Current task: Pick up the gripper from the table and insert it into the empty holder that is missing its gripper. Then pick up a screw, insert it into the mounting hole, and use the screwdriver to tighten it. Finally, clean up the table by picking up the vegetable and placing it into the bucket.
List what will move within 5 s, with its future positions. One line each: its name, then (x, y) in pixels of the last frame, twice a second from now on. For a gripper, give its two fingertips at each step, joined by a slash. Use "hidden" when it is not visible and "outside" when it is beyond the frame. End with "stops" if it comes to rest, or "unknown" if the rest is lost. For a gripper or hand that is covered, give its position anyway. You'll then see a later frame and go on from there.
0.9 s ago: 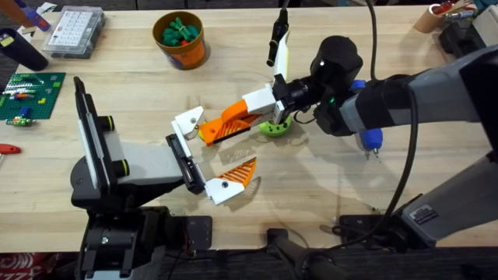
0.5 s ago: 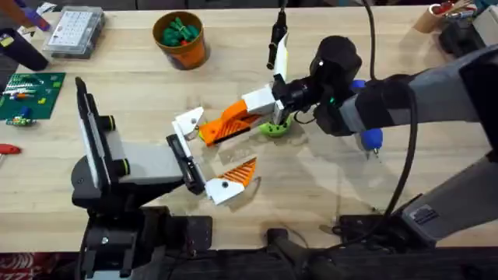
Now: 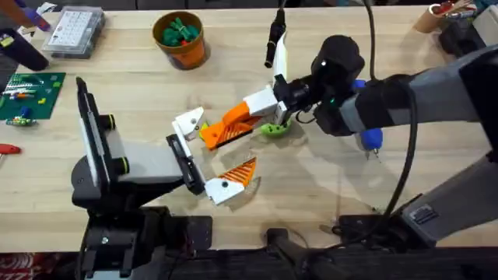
orange ribbed gripper finger: (223, 135) (223, 135) (222, 134) (221, 133) (221, 132) (220, 132) (221, 133) (220, 132) (218, 130) (217, 128) (214, 126)
robot's right gripper: (226, 122)/(226, 122) (226, 123)/(226, 123) (225, 121)/(225, 121) (224, 121)/(224, 121) (223, 120)/(223, 120) (223, 119)/(223, 119) (223, 121)/(223, 121) (223, 120)/(223, 120) (221, 118)/(221, 118) (218, 115)/(218, 115) (215, 115)/(215, 115)

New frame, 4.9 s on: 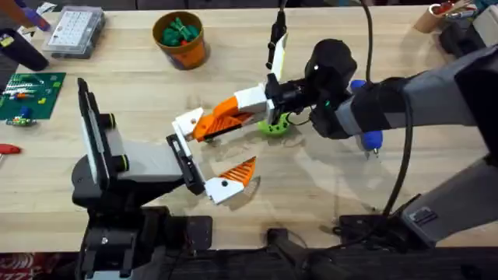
robot's right gripper: (216, 114)/(216, 114) (210, 112)/(210, 112) (205, 111)/(205, 111) (204, 110)/(204, 110) (204, 110)/(204, 110) (193, 98)/(205, 118) (198, 90)/(209, 111) (201, 92)/(210, 105) (214, 80)/(226, 90) (236, 66)/(258, 70) (293, 64)/(327, 57)

